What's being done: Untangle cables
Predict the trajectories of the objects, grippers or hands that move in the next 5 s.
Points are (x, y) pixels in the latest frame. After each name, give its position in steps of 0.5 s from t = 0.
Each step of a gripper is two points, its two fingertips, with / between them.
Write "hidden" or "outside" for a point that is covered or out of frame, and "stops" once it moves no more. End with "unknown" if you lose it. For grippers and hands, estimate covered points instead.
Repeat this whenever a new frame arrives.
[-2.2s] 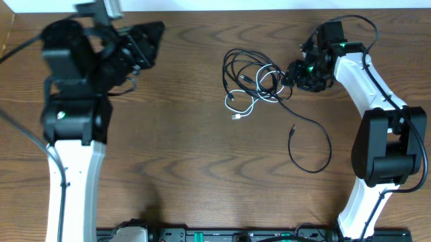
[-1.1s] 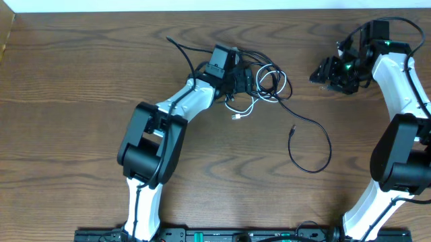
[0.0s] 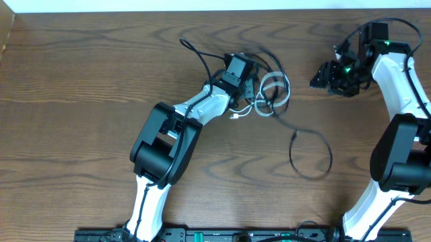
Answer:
white cable: (264, 96) (251, 102) (248, 109) (243, 107) (242, 114) (235, 119) (230, 118) (233, 114) (236, 110) stops
long black cable: (280, 109) (272, 121) (265, 125) (257, 120) (253, 121) (247, 123) (243, 123) stops
shorter black cable: (256, 77) (255, 79) (253, 78) (244, 74) (238, 75) (235, 76) (234, 75) stops
robot's left gripper: (243, 86)/(244, 86) (239, 80)/(240, 80) (237, 74)/(239, 75) (229, 71)/(231, 71) (236, 73)/(237, 73) (233, 69)/(234, 69) (232, 66)/(233, 66) (233, 65)/(234, 65) (229, 63)/(230, 63) (218, 71)/(219, 71) (226, 68)/(227, 68)
robot's right gripper: (311, 84)/(326, 90) (306, 82)/(322, 88) (285, 78)/(297, 80) (271, 69)/(285, 65) (247, 91)/(261, 81) (247, 99)/(255, 91) (244, 106)/(253, 96) (236, 96)/(244, 86) (249, 76)/(249, 76) (329, 41)/(329, 41) (257, 87)/(272, 73)

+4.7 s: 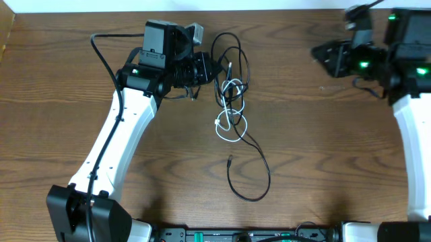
white cable: (231, 108) (236, 109) (235, 108) (247, 98) (239, 107) (251, 90) (256, 95) (249, 93) (256, 82) (264, 71) (277, 70)
long black cable: (240, 120) (244, 121) (244, 121) (248, 115) (244, 124) (253, 102) (254, 103) (250, 101) (254, 90) (257, 79) (265, 80)
shorter black cable: (228, 73) (234, 73) (233, 73) (233, 73) (221, 81) (245, 55) (250, 57) (247, 56) (251, 47) (255, 38) (254, 39)
robot's left gripper: (220, 68)/(221, 68) (227, 69)/(228, 69) (232, 71)/(233, 71) (221, 76)/(222, 75) (215, 83)/(216, 82) (244, 45)/(245, 45) (246, 48)/(247, 48) (246, 49)/(247, 49) (233, 38)/(233, 38) outside outside
robot's right gripper: (308, 53)/(314, 52) (248, 94)/(261, 79) (246, 82)/(248, 80) (300, 51)/(300, 51) (345, 52)/(345, 52) (281, 60)/(297, 56) (263, 53)/(277, 57) (251, 51)/(259, 54) (291, 69)/(291, 69) (310, 77)/(310, 77) (359, 98)/(359, 98)

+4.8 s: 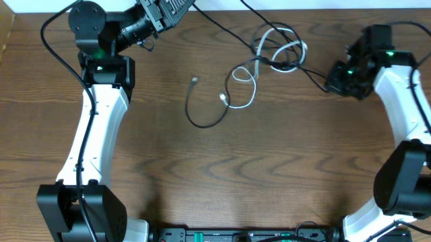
white cable: (268, 65) (290, 78) (312, 91) (302, 103) (295, 107) (296, 107) (296, 107) (296, 107) (296, 107) (295, 102) (280, 91)
long black cable: (259, 73) (275, 92) (290, 110) (277, 124) (269, 128) (269, 128) (268, 128) (268, 128) (268, 128) (266, 127) (253, 117)
shorter black cable: (257, 32) (250, 49) (243, 66) (226, 85) (218, 98) (218, 108) (217, 118) (214, 119) stops
robot's left gripper: outside outside (145, 28)/(145, 27) (116, 60)/(117, 60) (162, 64)/(178, 62) (189, 73)/(210, 76) (252, 90)/(268, 101) (285, 110)/(298, 125) (284, 119)/(293, 134) (286, 126)/(288, 131) (274, 103)/(275, 104)
robot's right gripper: (332, 89)/(332, 89) (387, 105)/(387, 105) (403, 112)/(403, 112) (367, 93)/(367, 93) (304, 57)/(323, 59) (319, 68)/(347, 78) (342, 74)/(372, 88) (342, 75)/(371, 90) (342, 76)/(371, 90) (342, 76)/(371, 90) (320, 75)/(348, 82)

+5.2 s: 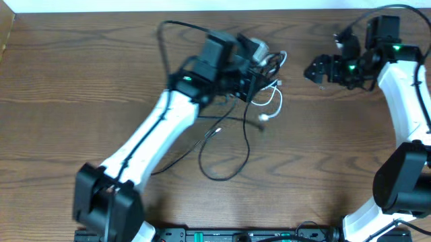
white cable: (271, 85) (265, 84) (259, 84) (248, 84) (243, 83) (251, 80) (269, 73) (288, 67) (295, 69) (295, 76) (295, 76)
long black cable: (245, 110) (244, 108) (242, 106) (242, 103) (242, 102) (247, 106) (255, 111) (262, 116) (267, 121) (271, 126) (271, 126)
shorter black cable: (214, 118) (211, 120) (207, 121) (208, 119) (209, 119) (215, 118) (230, 109) (245, 100) (251, 100) (252, 104) (252, 104)
robot's left gripper: (268, 82)/(269, 83) (253, 71)/(254, 71) (252, 62)/(252, 62) (248, 57)/(249, 56) (252, 58)/(252, 58) (240, 54)/(241, 53) (205, 61)/(205, 60) (202, 62)/(203, 61) (220, 53)/(234, 53) (273, 54)/(286, 66) (294, 56)/(305, 66)
robot's right gripper: (305, 73)/(331, 76) (286, 63)/(305, 63) (274, 53)/(287, 50) (254, 56)/(267, 58) (244, 54)/(249, 55) (286, 61)/(286, 61) (323, 55)/(323, 55) (304, 7)/(304, 7) (310, 9)/(310, 9) (303, 16)/(303, 16) (301, 18)/(301, 18)

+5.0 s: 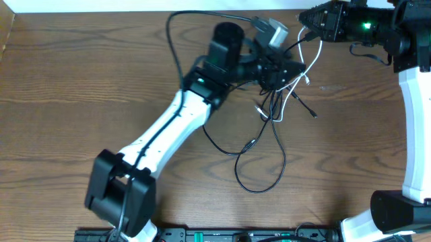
white cable: (295, 76) (287, 74) (277, 65) (265, 55) (255, 54) (260, 50) (259, 54) (252, 64) (258, 64) (264, 67) (280, 68)
long black cable: (271, 126) (268, 127) (265, 128) (263, 125) (260, 123) (264, 116) (269, 107) (268, 109) (269, 110) (272, 112) (281, 115)
shorter black cable: (252, 104) (247, 104) (241, 102) (237, 95) (231, 92) (238, 88) (249, 90) (252, 96) (255, 96) (258, 98) (268, 101)
robot's left gripper: (294, 56)/(305, 66) (270, 56)/(271, 56) (259, 47)/(260, 47) (240, 32)/(241, 32) (236, 30)/(237, 30) (236, 33)/(237, 33) (225, 41)/(226, 40) (235, 42)/(236, 42) (252, 47)/(253, 47) (253, 47)/(254, 47) (244, 58)/(244, 57)
robot's right gripper: (301, 18)/(301, 18) (338, 13)/(338, 13) (356, 20)/(374, 29) (269, 59)/(293, 57) (244, 72)/(263, 66) (269, 58)/(269, 58) (350, 28)/(350, 28) (304, 45)/(324, 46) (265, 59)/(284, 57) (259, 64)/(269, 65) (308, 58)/(308, 58)

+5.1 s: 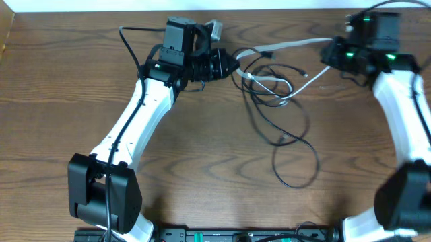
white cable: (283, 69) (293, 82) (329, 93) (341, 51) (373, 51) (403, 56) (407, 42) (422, 59) (420, 67) stops
long black cable: (283, 116) (296, 125) (298, 125) (302, 125) stops
shorter black cable: (269, 102) (273, 121) (271, 124) (275, 118) stops
robot's left gripper: (236, 65)/(237, 65) (234, 74)/(236, 74) (229, 77)/(233, 77) (224, 79)/(225, 79) (223, 79)/(224, 79) (223, 78)/(225, 78) (224, 77)/(225, 77) (224, 77)/(225, 77) (227, 78)/(240, 81) (268, 96)/(280, 101) (275, 96)/(284, 107)
robot's right gripper: (325, 51)/(325, 51) (350, 58)/(350, 58) (363, 55)/(363, 55) outside outside outside outside outside (429, 28)/outside (384, 43)/(411, 61) (370, 51)/(397, 68)

